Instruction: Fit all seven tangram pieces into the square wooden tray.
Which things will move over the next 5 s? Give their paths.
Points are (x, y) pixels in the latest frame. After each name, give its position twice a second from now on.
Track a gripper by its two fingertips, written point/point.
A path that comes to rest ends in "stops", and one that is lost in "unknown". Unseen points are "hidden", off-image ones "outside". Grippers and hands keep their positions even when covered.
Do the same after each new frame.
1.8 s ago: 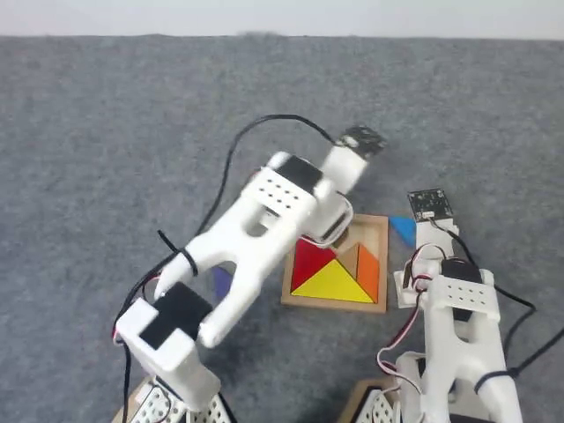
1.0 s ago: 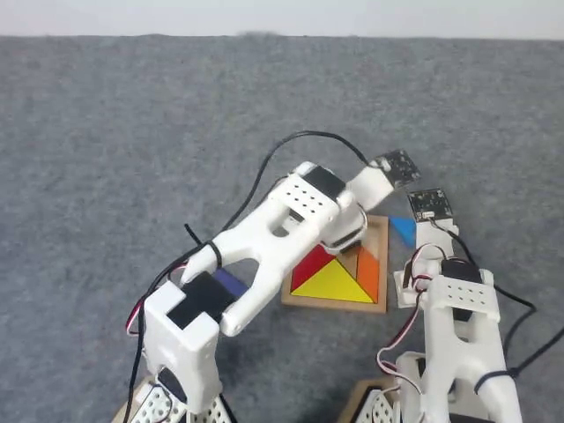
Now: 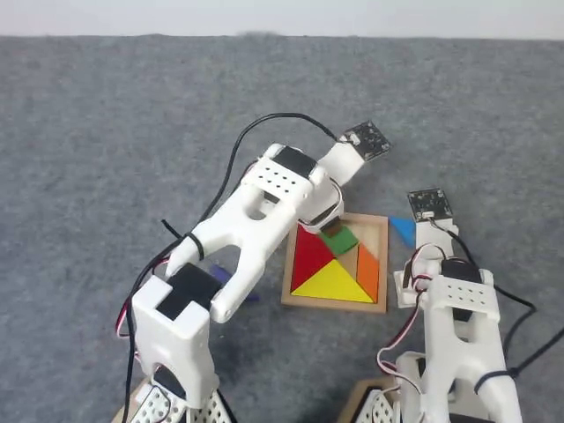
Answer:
left gripper: (333, 233)/(317, 217) (331, 235)/(316, 218) (305, 212)/(292, 202) (247, 242)/(231, 237) (232, 244)/(216, 241) stops
right gripper: (421, 287)/(435, 286) (421, 287)/(435, 286) (421, 287)/(435, 286) (433, 262)/(449, 261) (411, 233)/(430, 225) (399, 235)/(421, 220) (397, 237)/(419, 220) (398, 234)/(418, 218) (398, 231)/(418, 217) (397, 226)/(418, 215) (393, 224)/(417, 212)

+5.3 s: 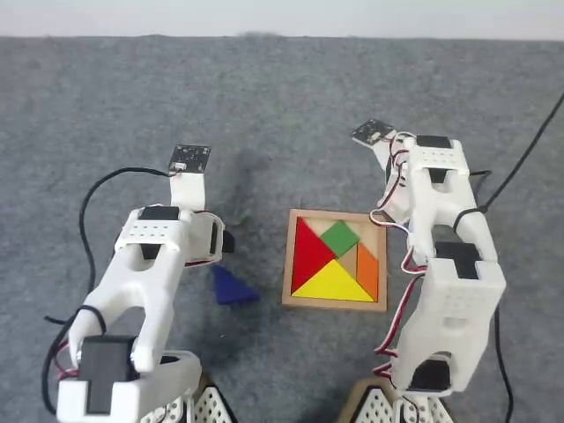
light blue triangle piece: (405, 221) (407, 223) (408, 228) (408, 229) (408, 230) (408, 231) (383, 227) (349, 227) (331, 230) (330, 229) (327, 227)
right gripper: (391, 222)/(416, 210) (396, 221)/(418, 209) (399, 222)/(421, 211) (399, 221)/(422, 212) (396, 227)/(421, 217) (395, 234)/(418, 223) (372, 229)/(393, 219) (340, 230)/(359, 219) (324, 234)/(341, 221) (323, 232)/(340, 220) (317, 226)/(337, 221)

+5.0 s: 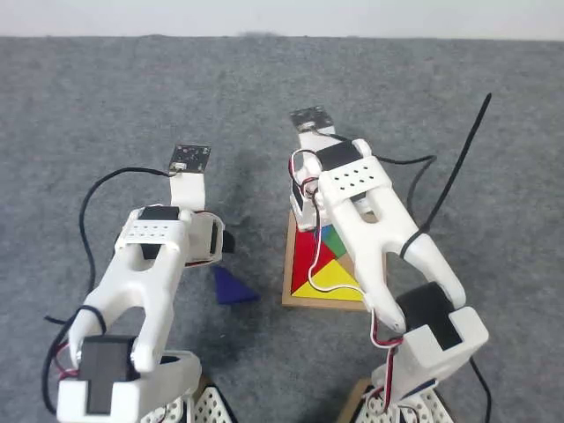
light blue triangle piece: (327, 227) (322, 229) (314, 228) (316, 232) (319, 237) (318, 238) (318, 238) (326, 239) stops
right gripper: (317, 226)/(337, 221) (313, 221)/(333, 226) (305, 219)/(326, 226) (305, 219)/(329, 223) (308, 219)/(330, 219) (312, 227)/(333, 221) (321, 233)/(340, 225) (323, 234)/(342, 226) (313, 237)/(331, 227) (327, 231)/(345, 223) (334, 238)/(351, 231)

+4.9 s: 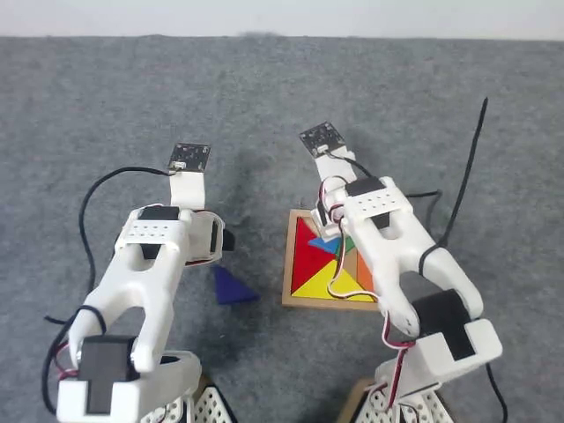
light blue triangle piece: (326, 242) (326, 242) (323, 241) (321, 238) (316, 234) (308, 230) (308, 230) hidden (308, 230) stops
right gripper: (332, 238)/(350, 231) (341, 238)/(358, 233) (337, 267)/(353, 260) (334, 265)/(351, 258) (333, 258)/(349, 251) (331, 250)/(348, 244) (326, 244)/(343, 237) (312, 236)/(329, 228) (316, 230)/(333, 223) (317, 227)/(333, 220) (311, 224)/(328, 217)

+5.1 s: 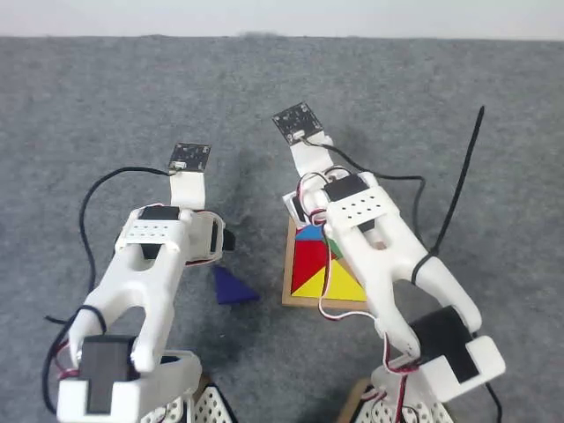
light blue triangle piece: (311, 232) (313, 233) (320, 237) (322, 238) (321, 237) (320, 235) (319, 232) (317, 230) stops
right gripper: (310, 224)/(327, 217) (311, 226)/(328, 219) (317, 231)/(333, 224) (322, 226)/(339, 220) (326, 250)/(343, 244) (325, 248)/(342, 242) (324, 244)/(341, 240) (323, 242)/(340, 239) (323, 237)/(341, 235) (324, 226)/(342, 224) (326, 216)/(343, 214)

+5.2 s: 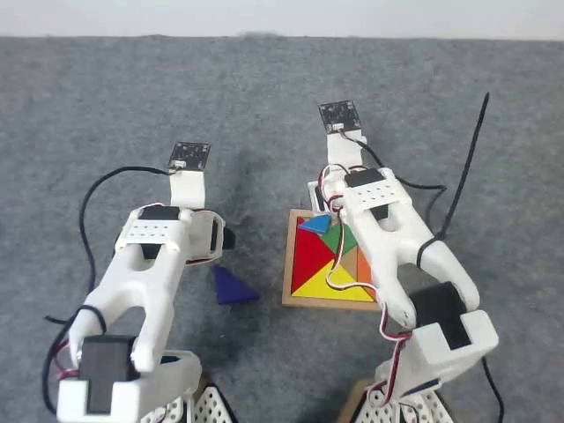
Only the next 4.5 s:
dark blue triangle piece: (231, 288) (231, 288) (231, 288) (231, 288) (231, 288) (231, 288) (229, 287) (222, 272) (215, 253) (218, 254)
left gripper: (232, 240)/(216, 237) (232, 240)/(216, 237) (232, 243)/(216, 240) (231, 246)/(215, 243) (234, 265)/(214, 258) (244, 298)/(210, 285) (246, 308)/(206, 296) (234, 281)/(207, 271) (225, 252)/(205, 238) (220, 270)/(203, 244)
right gripper: (326, 212)/(344, 210) (327, 219)/(345, 216) (329, 223)/(346, 220) (374, 246)/(391, 244) (415, 272)/(432, 272) (427, 286)/(443, 287) stops

